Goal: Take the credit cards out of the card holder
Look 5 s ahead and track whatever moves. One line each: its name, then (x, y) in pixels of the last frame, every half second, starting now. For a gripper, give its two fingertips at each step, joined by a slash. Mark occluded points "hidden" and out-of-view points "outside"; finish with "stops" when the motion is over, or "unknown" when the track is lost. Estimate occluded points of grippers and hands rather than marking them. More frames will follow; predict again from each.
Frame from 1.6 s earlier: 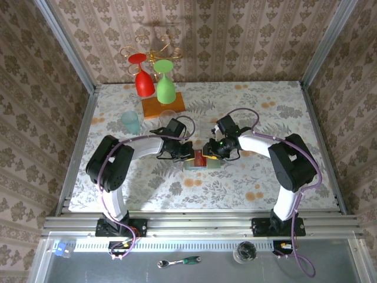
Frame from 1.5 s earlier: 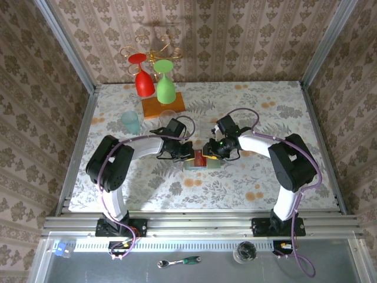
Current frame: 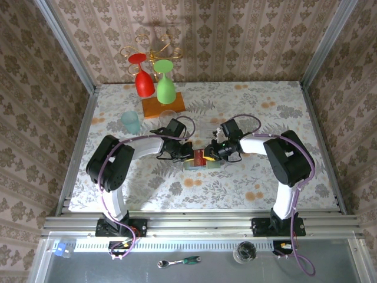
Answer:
red credit card: (200, 157) (205, 155) (210, 151) (214, 139) (217, 124) (211, 120) (211, 124) (210, 128) (208, 132) (207, 136) (207, 136)
robot's left gripper: (193, 158)/(193, 158) (193, 158)/(193, 158) (194, 155)/(194, 155) (186, 145)/(186, 145) (180, 144)/(180, 144) (175, 143)/(175, 143) (174, 144)/(174, 144) (174, 145)/(174, 145) (174, 148)/(174, 147) (174, 150)/(174, 150) (177, 150)/(177, 150)
robot's right gripper: (203, 156)/(204, 157) (208, 155)/(209, 155) (213, 148)/(213, 148) (220, 135)/(220, 135) (220, 123)/(220, 123) (213, 117)/(213, 117) (213, 122)/(213, 122) (211, 127)/(211, 127) (207, 133)/(207, 133) (207, 133)/(207, 130) (207, 130)/(208, 128)

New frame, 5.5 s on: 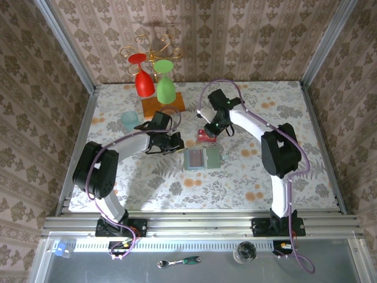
robot's left gripper: (183, 148)/(183, 148) (186, 155)/(187, 155) (186, 159)/(186, 159) (186, 161)/(186, 161) (186, 162)/(186, 162) (186, 164)/(187, 164) (186, 165)/(186, 165) (186, 165)/(186, 165) (186, 164)/(186, 164) (186, 165)/(186, 164) (186, 162)/(186, 161)
robot's right gripper: (208, 134)/(210, 132) (202, 146)/(205, 145) (198, 150)/(201, 151) (201, 154)/(206, 155) (204, 162)/(210, 164) (204, 165)/(210, 166) (194, 160)/(200, 162) (193, 161)/(197, 163) (197, 162)/(202, 164) (200, 162)/(205, 164) (202, 163)/(206, 165)

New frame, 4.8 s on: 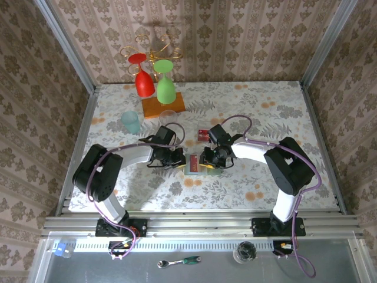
robot's left gripper: (185, 164)/(185, 164) (192, 160)/(195, 159) (196, 162)/(199, 160) (198, 160)/(201, 159) (205, 157)/(208, 155) (212, 156)/(215, 155) (211, 157)/(214, 156) (200, 159)/(203, 157) (191, 161)/(192, 161) (190, 161)/(191, 161) (189, 163)/(189, 163)
robot's right gripper: (202, 163)/(206, 165) (203, 163)/(207, 165) (204, 163)/(208, 165) (205, 162)/(209, 163) (211, 154)/(215, 156) (220, 155)/(224, 157) (219, 157)/(223, 159) (208, 159)/(211, 161) (201, 159)/(204, 160) (199, 160)/(202, 161) (198, 160)/(201, 161)

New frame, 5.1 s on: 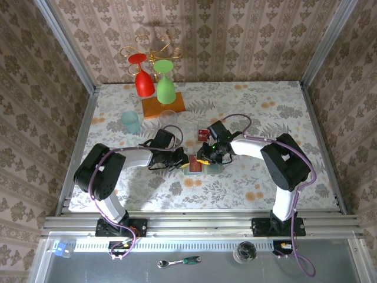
red credit card: (195, 163) (197, 163) (199, 163) (199, 163) (199, 163) (199, 163) (198, 163) (198, 163) (201, 163) (204, 161) (205, 158)
robot's right gripper: (198, 160)/(201, 161) (199, 160)/(203, 161) (201, 159)/(204, 160) (201, 159)/(205, 160) (202, 161)/(206, 162) (203, 162)/(206, 163) (201, 161)/(204, 162) (201, 161)/(203, 163) (205, 161)/(206, 162) (209, 160)/(210, 160) (208, 155)/(209, 155)

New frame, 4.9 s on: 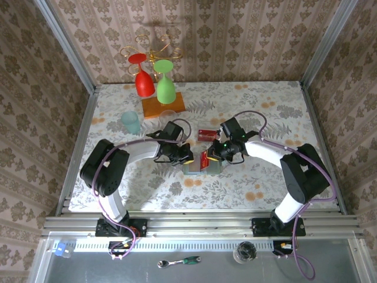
red credit card: (204, 159) (209, 152) (210, 145) (209, 137) (208, 128) (209, 128) (208, 131) (207, 134) stops
robot's left gripper: (192, 160)/(193, 160) (192, 156)/(192, 156) (187, 154)/(187, 154) (185, 156)/(186, 155) (183, 156)/(184, 156) (183, 156)/(183, 156) (183, 157)/(183, 157) (183, 157)/(183, 157) (185, 154)/(185, 154) stops
robot's right gripper: (208, 156)/(209, 156) (211, 150)/(212, 150) (212, 142)/(213, 141) (210, 135)/(210, 135) (208, 125)/(208, 125) (209, 125)/(209, 125) (209, 127)/(209, 126) (209, 130)/(210, 127) (206, 127)/(209, 125) (199, 127)/(203, 127) (200, 144)/(204, 145)

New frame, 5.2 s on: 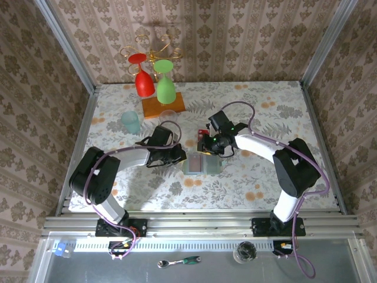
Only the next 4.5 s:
robot's left gripper: (186, 158)/(186, 158) (186, 161)/(186, 161) (186, 162)/(186, 162) (185, 167)/(185, 167) (185, 167)/(185, 167) (185, 167)/(185, 167) (184, 167)/(185, 167) (184, 167)/(184, 167) (185, 165)/(185, 165) (188, 160)/(190, 159)
robot's right gripper: (199, 150)/(203, 151) (199, 154)/(202, 155) (197, 155)/(201, 156) (195, 158)/(199, 159) (194, 161)/(198, 163) (197, 162)/(201, 163) (198, 162)/(202, 163) (200, 162)/(203, 163) stops

